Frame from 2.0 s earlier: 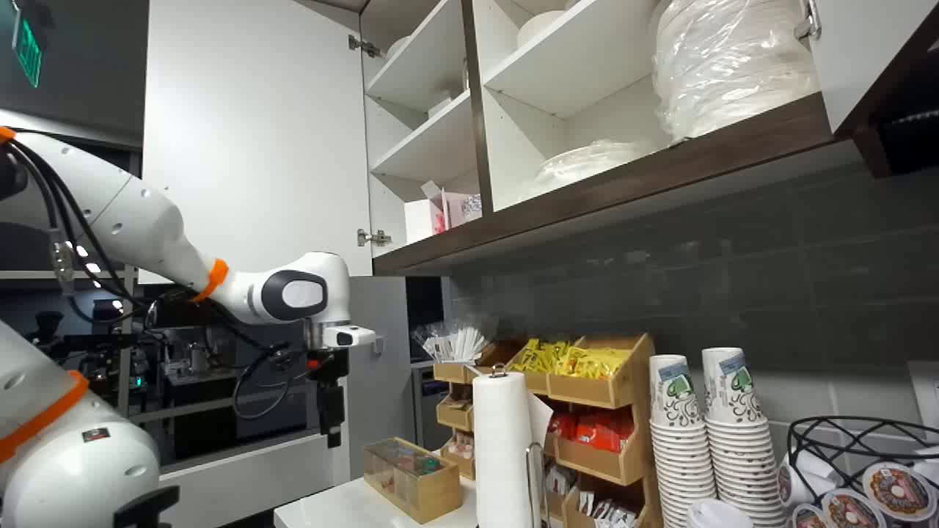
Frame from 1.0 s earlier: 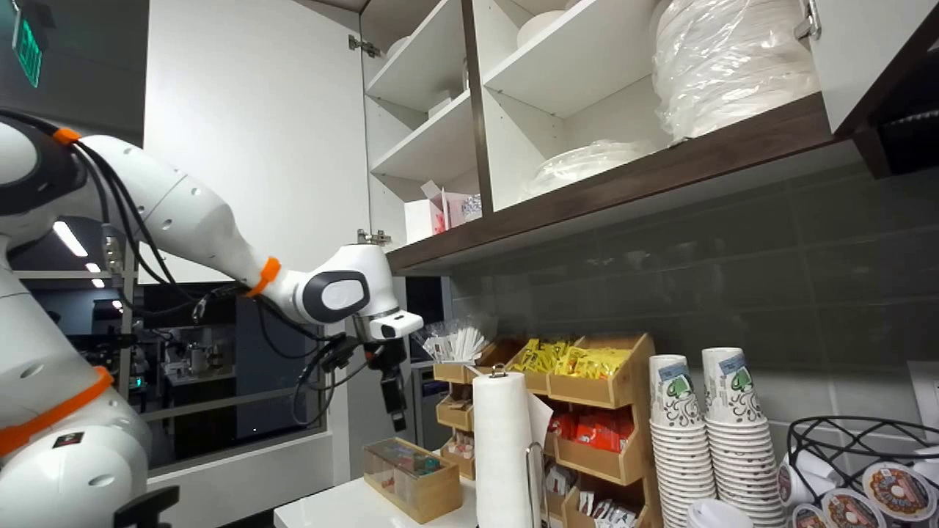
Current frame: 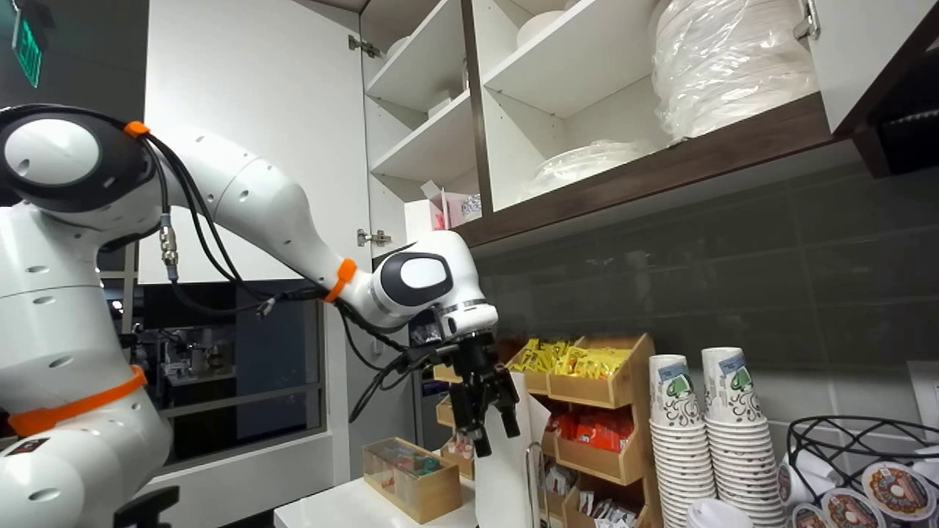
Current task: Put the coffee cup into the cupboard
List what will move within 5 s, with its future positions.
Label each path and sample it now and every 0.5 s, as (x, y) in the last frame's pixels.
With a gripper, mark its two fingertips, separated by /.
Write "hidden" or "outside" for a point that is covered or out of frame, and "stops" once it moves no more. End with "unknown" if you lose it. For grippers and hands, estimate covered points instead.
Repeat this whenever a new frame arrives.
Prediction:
gripper: (488, 454)/(513, 436) (493, 507)/(518, 479) (497, 519)/(519, 487) (514, 518)/(513, 486) outside/(532, 505) outside outside outside outside outside outside

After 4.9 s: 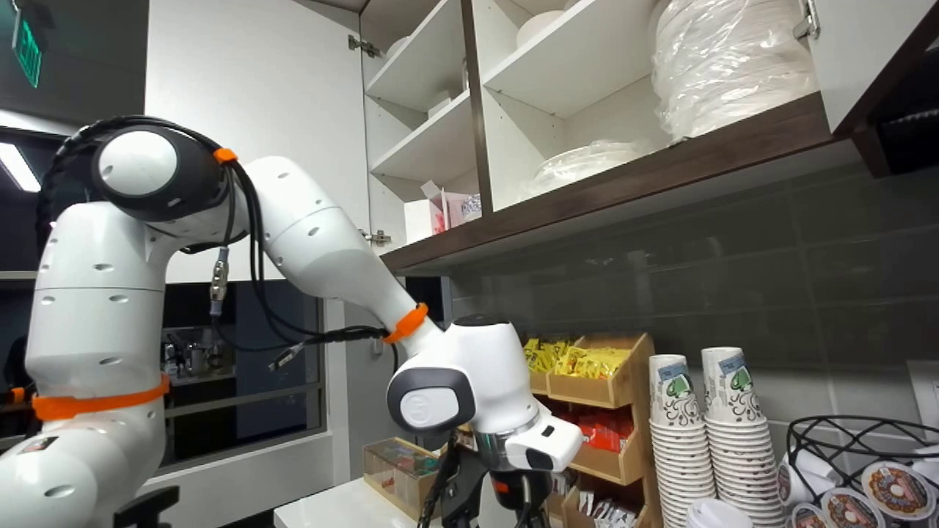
patterned paper coffee cup: hidden hidden hidden hidden hidden hidden hidden (562, 527) (552, 496) (539, 418) (529, 351)
gripper: outside outside outside outside outside outside outside outside (556, 486)/(537, 468) (540, 399)/(523, 388) (527, 342)/(512, 336)

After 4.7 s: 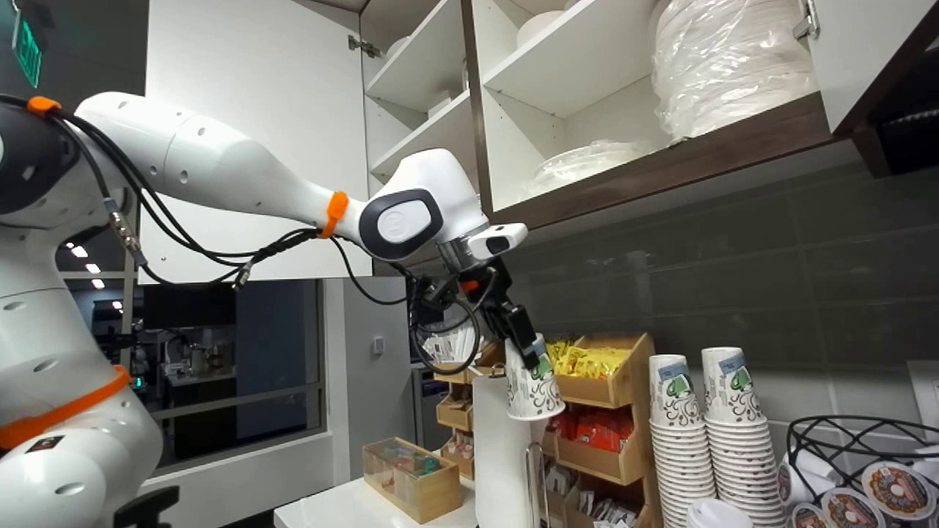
patterned paper coffee cup: (533, 378) (526, 327) (520, 275) (515, 235) (515, 232) (511, 177) (507, 138) (515, 127) (532, 125) (541, 128) (548, 132)
gripper: (533, 367)/(517, 360) (526, 316)/(511, 313) (519, 261)/(505, 261) (514, 219)/(500, 222) (515, 220)/(501, 223) (511, 161)/(494, 168) (503, 119)/(486, 128) (514, 111)/(495, 120) (530, 110)/(512, 118) (545, 115)/(527, 123) (547, 118)/(530, 126)

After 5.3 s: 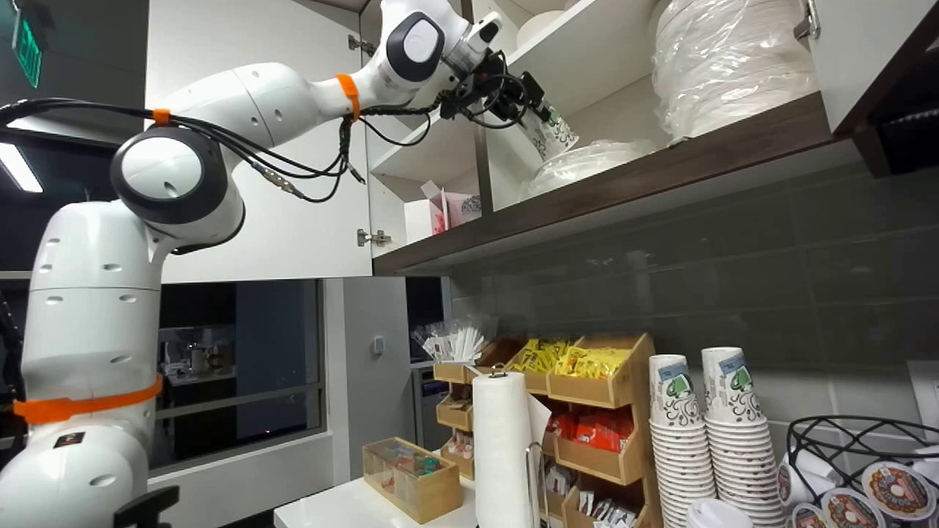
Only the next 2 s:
patterned paper coffee cup: (549, 133) (554, 139) (562, 146) stops
gripper: (549, 118)/(532, 126) (554, 121)/(538, 128) (559, 116)/(535, 128) (561, 110)/(537, 122) (565, 87)/(542, 105)

